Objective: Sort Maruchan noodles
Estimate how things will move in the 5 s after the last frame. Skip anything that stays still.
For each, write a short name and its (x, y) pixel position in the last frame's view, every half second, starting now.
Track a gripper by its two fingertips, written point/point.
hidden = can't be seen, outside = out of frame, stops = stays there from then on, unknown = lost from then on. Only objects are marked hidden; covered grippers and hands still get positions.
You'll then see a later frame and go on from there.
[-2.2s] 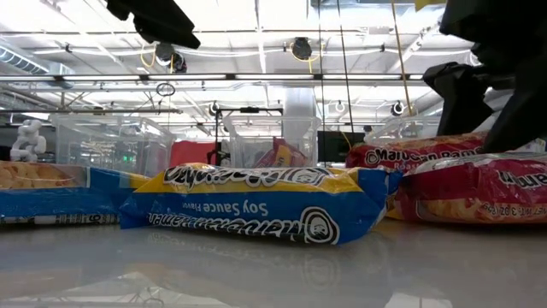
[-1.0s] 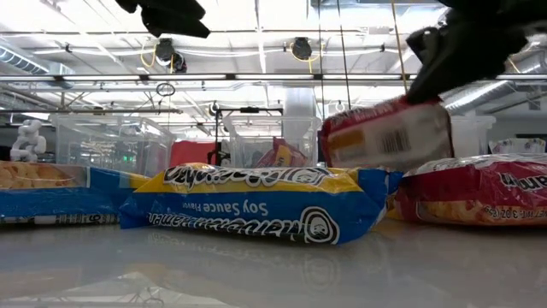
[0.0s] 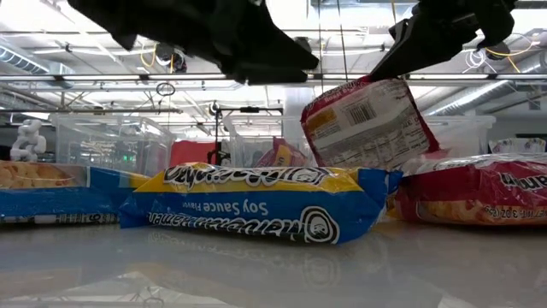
dark red ramen packet: (368, 127) (365, 124) (365, 122) hidden hidden hidden hidden hidden hidden hidden (279, 174)
robot's left gripper: (306, 76)/(315, 63) (325, 104)/(336, 99) (333, 107)/(341, 108) (333, 106)/(336, 107) (300, 69)/(302, 69) (253, 120)/(251, 121) (214, 147)/(204, 156) (231, 162)/(227, 170) (235, 171)/(231, 174) (236, 187)/(233, 192) (234, 193)/(231, 198)
robot's right gripper: (370, 78)/(370, 78) (368, 73)/(368, 73) (367, 72)/(367, 72) (362, 66)/(362, 66) (361, 60)/(357, 59) (353, 82)/(346, 85) (339, 157)/(324, 139) (345, 176)/(320, 152) (347, 204)/(319, 180) (332, 212)/(303, 184) (311, 200)/(286, 171)

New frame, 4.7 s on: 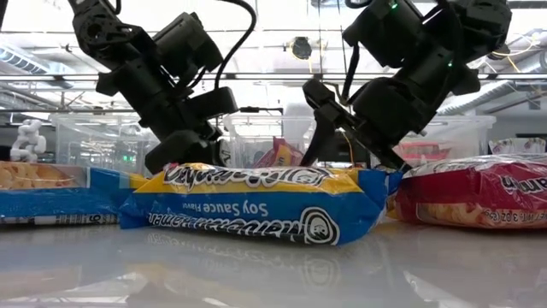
dark red ramen packet: hidden (279, 174) (263, 168) (273, 117) (282, 66) (286, 17) (275, 35) (269, 83) (273, 110) (274, 152) (273, 174)
robot's left gripper: (234, 192)/(231, 197) (235, 192)/(232, 198) (240, 188)/(238, 193) (242, 154)/(243, 155) (200, 102)/(201, 96) (184, 90)/(184, 84) (190, 75)/(190, 65) (190, 78)/(190, 69) (191, 86)/(191, 78) (190, 86)/(191, 77) (185, 82)/(184, 72)
robot's right gripper: (325, 208)/(298, 179) (292, 199)/(271, 168) (276, 195)/(262, 170) (273, 187)/(266, 174) (287, 112)/(282, 103) (296, 3)/outside (281, 23)/(283, 17) (275, 92)/(274, 84) (282, 106)/(280, 94) (284, 100)/(283, 86) (297, 55)/(298, 48)

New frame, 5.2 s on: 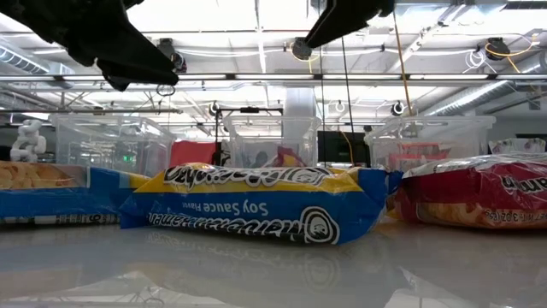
blue and yellow ramen packet: (58, 193) (58, 193) (58, 194) (58, 195) (58, 195) (58, 194) (104, 158) (148, 98) (145, 92) (131, 100) (122, 124)
robot's left gripper: (178, 79)/(172, 68) (104, 43)/(70, 20) (46, 148)/outside (38, 193)/outside (36, 206)/outside (50, 205)/(49, 206) (129, 130)/(128, 130) (153, 77)/(154, 77) (148, 59)/(148, 59) (127, 75)/(128, 75) (120, 98)/(120, 98)
robot's right gripper: (310, 44)/(307, 41) (344, 25)/(331, 30) outside outside outside outside (301, 29)/(295, 21) (304, 41)/(303, 26) (305, 36)/(303, 22) stops

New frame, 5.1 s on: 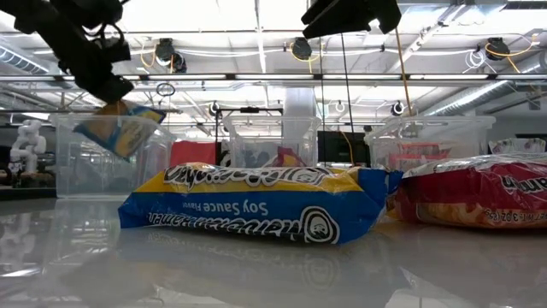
dark red ramen packet: (481, 190) (481, 190) (481, 190) (481, 190) (481, 190) (482, 190) (481, 188) (458, 185) (383, 134) (324, 78) (302, 61)
blue and yellow ramen packet: (121, 129) (114, 152) (108, 171) stops
robot's left gripper: (118, 105)/(119, 105) (111, 121)/(115, 124) (114, 115)/(121, 119) (152, 106)/(156, 106) (172, 83)/(174, 79) (173, 81)/(175, 77) (175, 77)/(177, 73) (181, 69)/(183, 65) (181, 70)/(183, 65) (183, 68)/(186, 64) (184, 68)/(188, 65)
robot's right gripper: (305, 34)/(305, 22) (305, 34)/(305, 23) (327, 30)/(319, 33) (420, 30)/(397, 55) outside/(530, 128) outside outside (539, 204)/(525, 203) (407, 112)/(407, 112) (334, 41)/(334, 41) (311, 34)/(311, 34)

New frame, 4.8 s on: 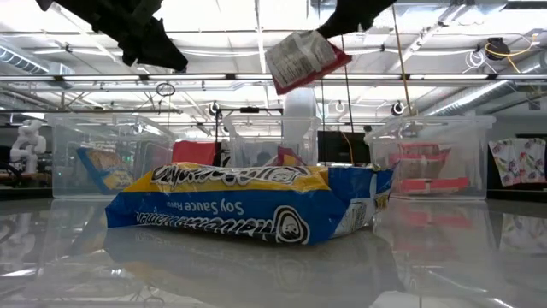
dark red ramen packet: (306, 62) (295, 61) (283, 92) (283, 117) (279, 127) (275, 131) (270, 134) (265, 138) (265, 141) (266, 143) (266, 146)
robot's left gripper: (183, 68)/(187, 64) (199, 64)/(202, 59) (209, 63)/(213, 59) (208, 65)/(212, 62) (207, 67)/(211, 65) (209, 66)/(212, 63) (209, 66)/(212, 62) (210, 65)/(213, 61) (216, 52)/(218, 47) stops
robot's right gripper: (315, 35)/(315, 35) (303, 39)/(303, 39) (291, 68)/(291, 68) (287, 90)/(287, 90) (281, 100)/(281, 99) (273, 107)/(274, 100) (274, 97)/(274, 89) (276, 70)/(277, 66) (261, 83)/(263, 85) (250, 125)/(250, 125) (258, 121)/(258, 121)

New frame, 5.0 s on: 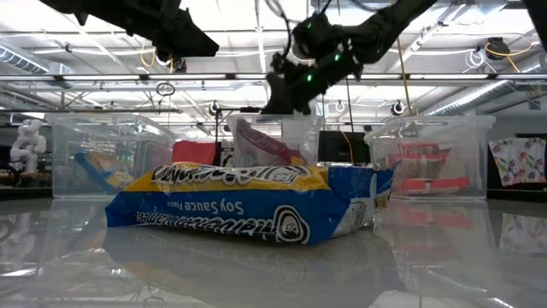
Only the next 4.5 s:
blue and yellow ramen packet: (252, 203) (252, 203) (252, 203) (252, 203) (252, 203) (255, 206) (283, 205) (282, 190) (245, 131) (211, 90)
robot's left gripper: (215, 54)/(218, 49) (207, 68)/(207, 63) (189, 75)/(182, 65) (141, 106)/(120, 95) (146, 176)/(95, 173) (172, 218)/(138, 224) (182, 229)/(177, 232) (201, 210)/(201, 210) (226, 97)/(226, 97) (200, 64)/(200, 64)
robot's right gripper: (258, 121)/(258, 121) (290, 55)/(290, 55) (340, 50)/(340, 50) (353, 39)/(353, 39) (366, 24)/(366, 24) (366, 25)/(366, 25) (365, 24)/(365, 24) (360, 19)/(360, 19) (362, 35)/(362, 35) (358, 37)/(358, 37)

